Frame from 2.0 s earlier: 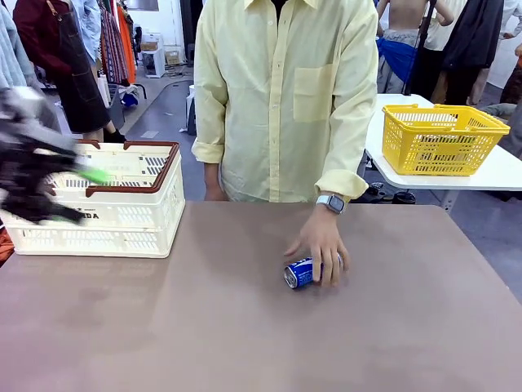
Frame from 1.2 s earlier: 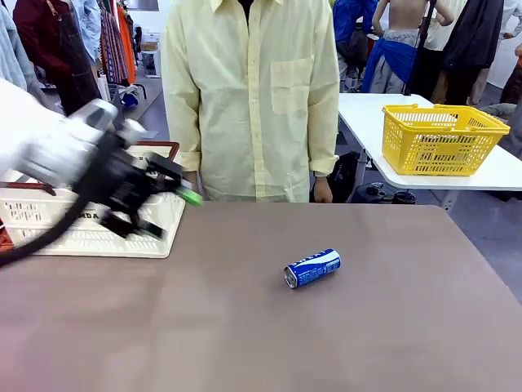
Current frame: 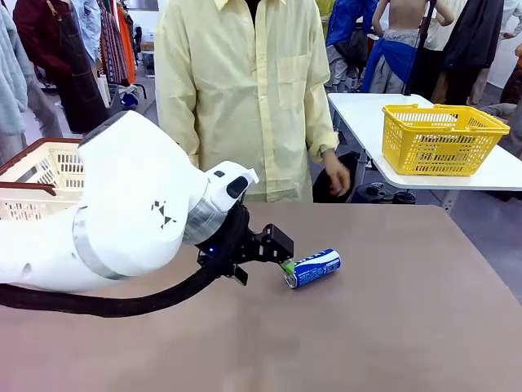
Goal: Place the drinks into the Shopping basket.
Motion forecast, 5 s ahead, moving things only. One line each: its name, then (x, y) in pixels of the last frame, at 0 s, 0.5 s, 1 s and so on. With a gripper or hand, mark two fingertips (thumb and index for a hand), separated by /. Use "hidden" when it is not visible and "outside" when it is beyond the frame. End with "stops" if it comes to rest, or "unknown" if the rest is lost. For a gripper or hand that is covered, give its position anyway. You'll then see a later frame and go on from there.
blue drink can: (312, 269) (312, 269) (312, 269) (312, 269) (312, 269) (312, 269) (312, 269) (312, 268) (292, 259) (245, 235) (177, 222)
blue drink can: hidden hidden hidden (449, 94) (446, 178) (437, 233) (435, 242) stops
hand on the left: (196, 200)/(189, 212) (217, 204)/(209, 216) (234, 205)/(227, 217) (233, 205)/(226, 217) (232, 206)/(225, 218) (234, 205)/(227, 218) (232, 205)/(225, 218) (226, 205)/(219, 218) (217, 204)/(211, 217) (206, 203)/(199, 215) (199, 201)/(192, 214)
hand on the right: (331, 193)/(339, 196) (397, 148)/(408, 152) (424, 132)/(437, 136) (446, 94)/(460, 78) (443, 169)/(466, 158) (431, 225)/(459, 218) (426, 235)/(453, 228) (381, 216)/(399, 216) (315, 191)/(321, 202) (300, 201)/(307, 211) (301, 204)/(308, 214)
robot's left gripper: (292, 268)/(249, 278) (297, 271)/(255, 277) (323, 259)/(286, 254) (338, 259)/(299, 257) (342, 260)/(308, 246) (322, 265)/(302, 244) (316, 280)/(298, 258) (318, 279)/(303, 261) (316, 278)/(305, 266) (281, 247)/(265, 237) (170, 222)/(148, 220)

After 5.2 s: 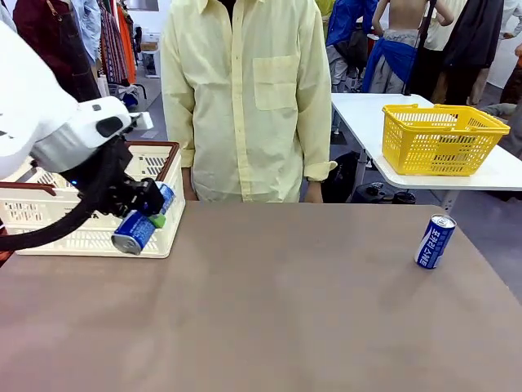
blue drink can: (144, 219) (160, 223) (100, 149) (128, 158) (131, 182) (133, 207) (135, 227) stops
green drink can: hidden hidden hidden hidden hidden hidden (443, 110) (407, 100) (319, 143) (273, 165) (250, 186)
hand on the left: (197, 200)/(190, 213) (197, 202)/(190, 214) (205, 201)/(198, 214) (220, 203)/(214, 217) (226, 204)/(220, 218) (232, 204)/(226, 218) (238, 204)/(232, 218) (243, 202)/(236, 216) (258, 180)/(254, 196) (270, 156)/(266, 178) (255, 177)/(243, 197)
hand on the right: (306, 204)/(312, 215) (298, 204)/(305, 215) (306, 202)/(312, 208) (345, 149)/(337, 161) (380, 137)/(379, 140) (415, 125)/(421, 119) (444, 103)/(456, 90) (402, 84)/(419, 79) (317, 123)/(331, 132) (295, 151)/(300, 167) (317, 190)/(323, 201)
robot's left gripper: (161, 224)/(138, 223) (177, 229)/(155, 227) (118, 153)/(96, 154) (142, 161)/(122, 162) (145, 185)/(125, 185) (146, 201)/(126, 201) (143, 204)/(114, 203) (144, 196)/(110, 196) (110, 131)/(73, 142) (10, 133)/outside outside

